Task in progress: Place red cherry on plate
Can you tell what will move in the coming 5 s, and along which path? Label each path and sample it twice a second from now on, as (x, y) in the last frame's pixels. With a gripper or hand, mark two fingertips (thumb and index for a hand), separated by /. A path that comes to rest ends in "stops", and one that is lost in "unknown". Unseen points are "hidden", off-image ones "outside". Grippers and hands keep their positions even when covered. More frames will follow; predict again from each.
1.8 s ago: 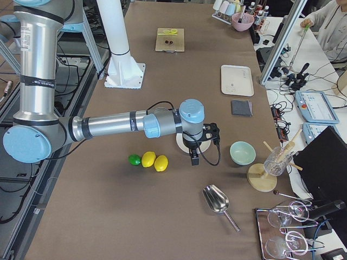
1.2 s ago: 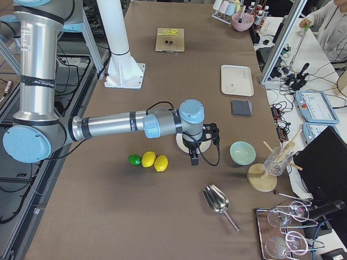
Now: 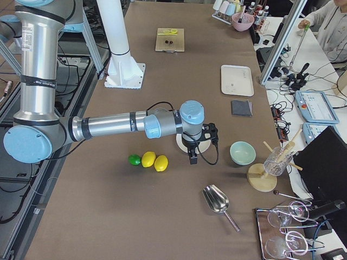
round white plate: (194, 140) (194, 140) (194, 140) (194, 140) (194, 139) (193, 136) (191, 114) (189, 92) (186, 80) (180, 75) (178, 73)
robot's left gripper: outside outside outside outside/(190, 0) outside/(190, 0) outside/(190, 1) outside/(190, 1) (193, 1)/(192, 4) (192, 16)/(191, 20) (181, 30)/(180, 35) (173, 36)/(172, 41)
robot's right gripper: (189, 144)/(192, 161) (189, 145)/(193, 161) (197, 146)/(200, 162) (196, 145)/(199, 158) (195, 146)/(198, 158) (195, 150)/(196, 153) (201, 138)/(201, 139) (193, 103)/(193, 103) (181, 80)/(180, 81) (176, 75)/(175, 80) (180, 70)/(179, 81)

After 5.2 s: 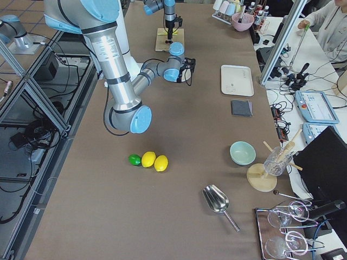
dark red cherry: (166, 42) (167, 42) (168, 43) (172, 48) (175, 54) (175, 64) (175, 72) stops
dark red cherry: (171, 42) (172, 41) (173, 41) (176, 46) (179, 50) (178, 60) (178, 68) (179, 70) (181, 71) stops
hand on the left: (305, 27)/(299, 27) (305, 27)/(299, 27) (305, 26)/(299, 27) (307, 23)/(302, 23) (309, 19)/(305, 19) (320, 9)/(319, 9) (329, 2)/(331, 0) stops
robot's left gripper: (171, 38)/(170, 43) (170, 40)/(169, 43) (171, 40)/(170, 40) (173, 36)/(173, 36) (177, 47)/(177, 47) (175, 64)/(175, 65) (176, 68)/(176, 68) (179, 64)/(179, 66) (191, 35)/(190, 41) (200, 4)/(196, 9) outside
robot's right gripper: (182, 70)/(180, 81) (183, 71)/(181, 83) (183, 70)/(181, 82) (189, 72)/(186, 84) (194, 83)/(192, 98) (193, 97)/(192, 112) (191, 101)/(191, 116) (192, 102)/(191, 118) (196, 110)/(195, 126) (198, 130)/(200, 147) (196, 135)/(198, 154)

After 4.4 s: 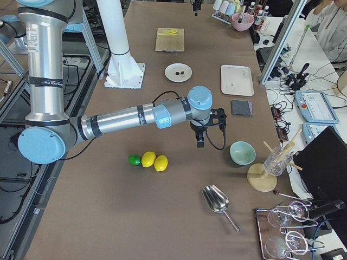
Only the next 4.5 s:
robot's left gripper: (199, 10)/(195, 16) outside outside outside outside outside outside stops
robot's right gripper: (198, 127)/(200, 144) (196, 135)/(198, 153) (194, 138)/(196, 156) (193, 142)/(195, 161) (192, 144)/(195, 162) stops

